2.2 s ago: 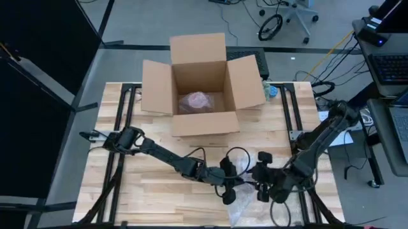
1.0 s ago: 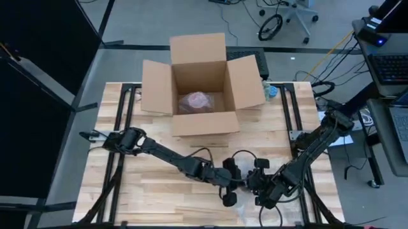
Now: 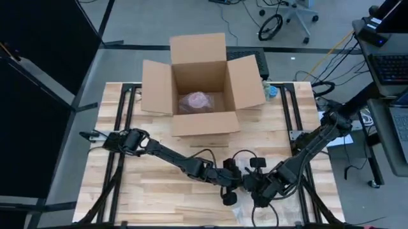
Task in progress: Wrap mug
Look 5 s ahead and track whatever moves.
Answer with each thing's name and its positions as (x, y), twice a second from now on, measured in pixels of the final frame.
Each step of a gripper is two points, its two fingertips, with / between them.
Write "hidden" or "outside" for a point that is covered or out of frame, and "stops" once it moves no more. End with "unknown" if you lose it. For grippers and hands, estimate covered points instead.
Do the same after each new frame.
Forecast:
left gripper: (245, 184)/(245, 181) (244, 184)/(244, 176) (233, 187)/(234, 174) (223, 191)/(219, 179) (230, 192)/(228, 181) (240, 189)/(240, 178) (244, 188)/(244, 183) (247, 188)/(247, 185) (250, 187)/(250, 184) (253, 186)/(253, 182) (238, 186)/(238, 174)

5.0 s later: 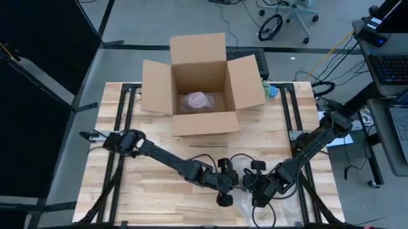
clear bubble wrap sheet: (265, 191) (266, 191) (269, 192) (269, 193) stops
left gripper: (238, 186)/(238, 174) (245, 199)/(247, 188) (254, 188)/(255, 179) (256, 185)/(256, 181) (253, 184)/(253, 182) (250, 185)/(250, 183) (252, 185)/(252, 183) (253, 186)/(253, 183) (251, 188)/(251, 185) (252, 186)/(252, 184) (254, 187)/(254, 184)
right gripper: (245, 170)/(243, 185) (245, 170)/(243, 185) (245, 170)/(244, 185) (248, 171)/(246, 184) (250, 170)/(246, 182) (249, 170)/(245, 181) (248, 172)/(244, 182) (247, 176)/(245, 181) stops

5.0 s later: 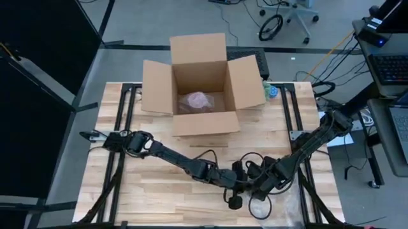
left gripper: (254, 187)/(254, 184) (254, 187)/(254, 184) (253, 186)/(253, 184) (253, 191)/(253, 184) (254, 191)/(255, 183) (255, 192)/(256, 184) (256, 194)/(258, 186) (256, 194)/(258, 186) (253, 192)/(255, 185) (258, 191)/(259, 184) (262, 187)/(263, 184)
right gripper: (248, 177)/(247, 180) (249, 177)/(247, 180) (249, 177)/(248, 180) (250, 177)/(248, 180) (251, 176)/(250, 179) (252, 180)/(251, 182) (252, 183)/(251, 186) stops

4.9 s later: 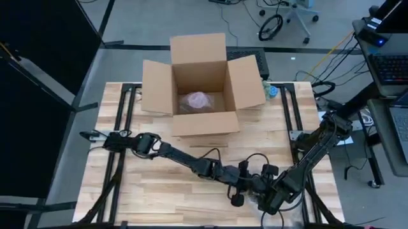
right gripper: (253, 183)/(251, 188) (257, 177)/(253, 188) (255, 177)/(250, 188) (254, 178)/(250, 187) (256, 178)/(252, 187) (258, 177)/(255, 188) (261, 176)/(258, 188) (263, 174)/(260, 188) (263, 173)/(260, 186) (262, 177)/(259, 187) (261, 180)/(259, 187)

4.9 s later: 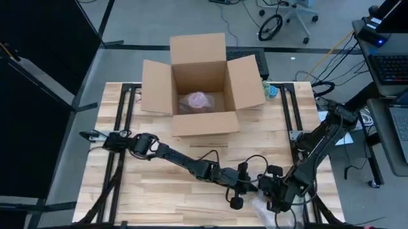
clear bubble wrap sheet: (275, 199) (275, 199) (275, 200) (275, 200) (275, 200) (275, 200) (278, 201) (279, 203) (279, 204) (275, 204) (267, 198)
right gripper: (261, 179)/(259, 188) (260, 180)/(258, 186) (259, 181)/(258, 185) (258, 181)/(257, 185) (257, 181)/(256, 184) (256, 181)/(255, 184) (260, 180)/(259, 183) (268, 180)/(266, 190) (272, 185)/(270, 197) (265, 190)/(263, 197) (253, 185)/(251, 190)

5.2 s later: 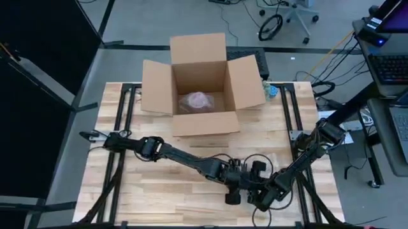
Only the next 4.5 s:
left gripper: (252, 183)/(252, 179) (252, 181)/(252, 178) (252, 179)/(252, 176) (250, 176)/(250, 173) (244, 176)/(244, 172) (247, 178)/(247, 175) stops
right gripper: (248, 183)/(246, 186) (247, 182)/(245, 186) (246, 182)/(244, 186) (246, 182)/(244, 185) (245, 181)/(244, 185) (246, 180)/(244, 187) (262, 180)/(260, 191) (282, 186)/(279, 196) (279, 182)/(277, 191) (265, 183)/(264, 186)

